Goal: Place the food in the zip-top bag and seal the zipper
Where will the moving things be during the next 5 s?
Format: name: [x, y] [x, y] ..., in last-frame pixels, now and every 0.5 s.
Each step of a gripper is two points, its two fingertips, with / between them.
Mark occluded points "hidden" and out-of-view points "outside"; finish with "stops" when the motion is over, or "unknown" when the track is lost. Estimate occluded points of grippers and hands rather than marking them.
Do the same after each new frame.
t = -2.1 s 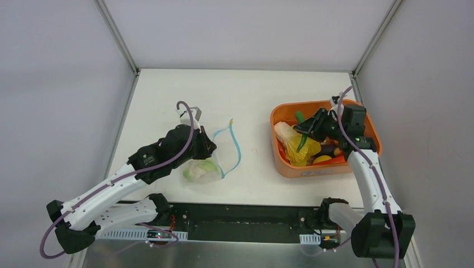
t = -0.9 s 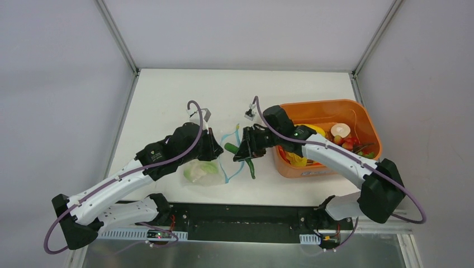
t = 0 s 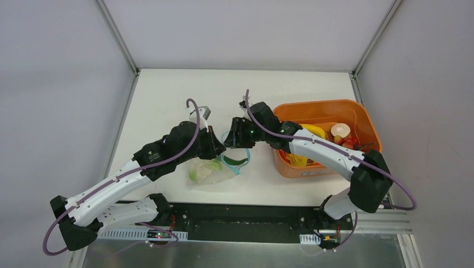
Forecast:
clear zip-top bag with blue zipper: [218, 160] [218, 158] [218, 157] [217, 155] [203, 140] [206, 151] [210, 153] [214, 156] stops
green chili pepper: [232, 160] [231, 159] [229, 160] [226, 156] [212, 140] [209, 152] [214, 155] [218, 158] stops
pale green cabbage: [205, 170] [206, 170] [206, 170] [207, 168] [203, 155] [198, 170] stops
robot's left gripper: [226, 147]/[226, 147] [223, 146]/[223, 146] [222, 145]/[223, 145] [216, 145]/[216, 145] [180, 134]/[180, 134] [203, 142]/[203, 142] [206, 142]/[206, 142] [213, 144]/[213, 144] stops
robot's right gripper: [223, 145]/[230, 146] [243, 143]/[249, 143] [245, 155]/[248, 155] [239, 151]/[239, 151] [222, 135]/[222, 135] [227, 146]/[227, 146] [239, 140]/[249, 140] [292, 119]/[313, 126] [337, 121]/[355, 138] [351, 126]/[363, 146] [353, 134]/[362, 150]

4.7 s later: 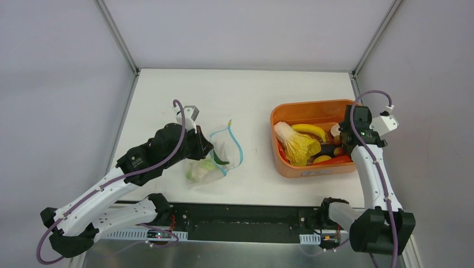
bunch of red lychees: [354, 147] [354, 147] [352, 146] [346, 142] [332, 133] [324, 126] [312, 122] [291, 125] [273, 129] [257, 135] [243, 142]
purple eggplant: [327, 150] [327, 150] [327, 149] [327, 147] [326, 143] [326, 140] [326, 137] stops
robot's right gripper: [352, 128]/[364, 147] [356, 135]/[363, 150] [357, 138]/[362, 148] [354, 136]/[354, 137] [344, 118]/[345, 118] [335, 117]/[335, 117] [322, 108]/[322, 108] [302, 107]/[302, 108] [278, 116]/[278, 116] [267, 120]/[267, 120] [245, 128]/[245, 128]

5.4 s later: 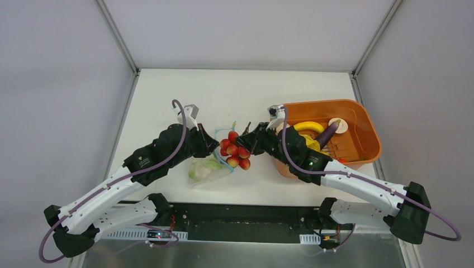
clear zip-top bag with blue zipper: [217, 158] [219, 158] [224, 157] [227, 154] [228, 150] [230, 147] [225, 156] [225, 155] [226, 154] [226, 153] [212, 140]
green chili pepper: [222, 160] hidden hidden hidden hidden hidden hidden [233, 159] [233, 159] [233, 158] [220, 144]
bunch of red lychees: [236, 150] [234, 150] [230, 153] [230, 153] [229, 149] [231, 142] [229, 152] [224, 155] [223, 153] [222, 152] [207, 144]
pale green cabbage: [204, 170] [204, 169] [209, 169] [214, 169] [221, 168] [226, 166] [213, 170] [213, 170] [213, 170] [213, 170] [204, 156]
robot's left gripper: [219, 142]/[219, 142] [223, 144]/[223, 144] [224, 143]/[225, 143] [226, 140]/[226, 140] [226, 137]/[226, 137] [217, 135]/[217, 135] [218, 137]/[218, 137] [216, 136]/[216, 136] [215, 136]/[215, 136] [212, 137]/[213, 137] [194, 131]/[194, 131]
robot's right gripper: [237, 138]/[237, 138] [231, 137]/[232, 137] [227, 140]/[227, 140] [227, 141]/[228, 141] [222, 140]/[225, 138] [226, 137]/[236, 130] [218, 147]/[229, 141] [216, 144]/[228, 138] [244, 133]/[255, 130] [246, 146]/[246, 146] [225, 133]/[225, 133]

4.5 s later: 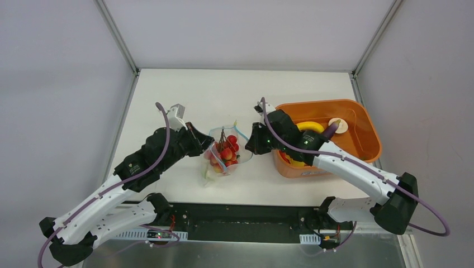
clear zip-top bag with blue zipper: [226, 153] [212, 139] [220, 153] [218, 144] [211, 144] [206, 148] [209, 152] stops
green chili pepper: [233, 158] [219, 144] hidden [240, 147] [224, 146] [218, 148] [232, 155] stops
bunch of red lychees: [222, 152] [207, 143] [220, 155] [217, 151] [208, 151] [203, 154] [207, 162] stops
pale green cabbage: [213, 170] [204, 156] [221, 175] [225, 163] [210, 162] [203, 166] [216, 174] [215, 176] stops
robot's left gripper: [213, 137]/[213, 137] [193, 131]/[193, 131] [214, 142]/[214, 142] [199, 135]/[199, 135] [187, 135]/[188, 135] [184, 140]/[184, 140] [180, 140]/[180, 140] [180, 144]/[180, 144] [184, 143]/[184, 143] stops
robot's right gripper: [246, 147]/[246, 147] [225, 132]/[225, 132] [231, 135]/[231, 135] [228, 129]/[228, 129] [221, 141]/[221, 141] [220, 147]/[220, 147] [216, 148]/[216, 148] [218, 143]/[218, 143] [217, 142]/[224, 140] [252, 117]/[266, 116] [315, 108]/[331, 119]

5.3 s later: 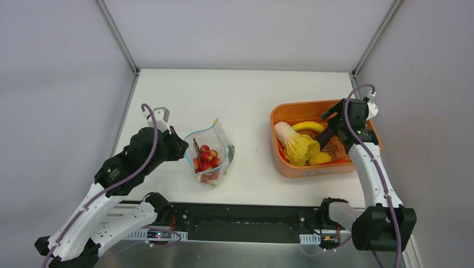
purple eggplant: [327, 135] [327, 135] [327, 134] [329, 127] [330, 116] [317, 113] [271, 119] [218, 136] [207, 144] [207, 147] [213, 147]
robot's right gripper: [326, 115]/[338, 129] [331, 120]/[340, 133] [329, 126]/[334, 133] [336, 116]/[340, 122] [342, 100]/[347, 106] [329, 99]/[335, 103] [264, 104]/[270, 101] [208, 139]/[211, 127] [192, 146]/[194, 134] [201, 147]/[202, 137] [205, 145]/[206, 135]

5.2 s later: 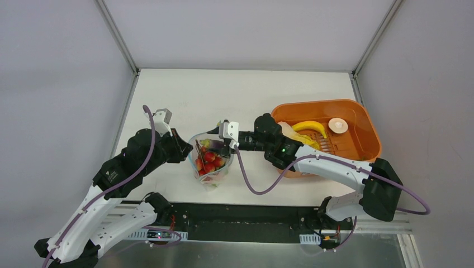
white mushroom: [338, 126] [338, 126] [338, 126] [338, 126] [338, 126] [338, 125] [338, 124] [338, 122] [336, 121] [333, 121] [328, 120]
robot's right gripper: [205, 149]/[206, 134] [205, 153]/[206, 140] [234, 127]/[247, 108] [320, 100]/[336, 109] [335, 118]/[348, 133] [341, 124]/[350, 138] [340, 124]/[344, 132] [342, 123]/[342, 123] [338, 117]/[341, 125] [338, 120]/[342, 131] [339, 117]/[340, 119]

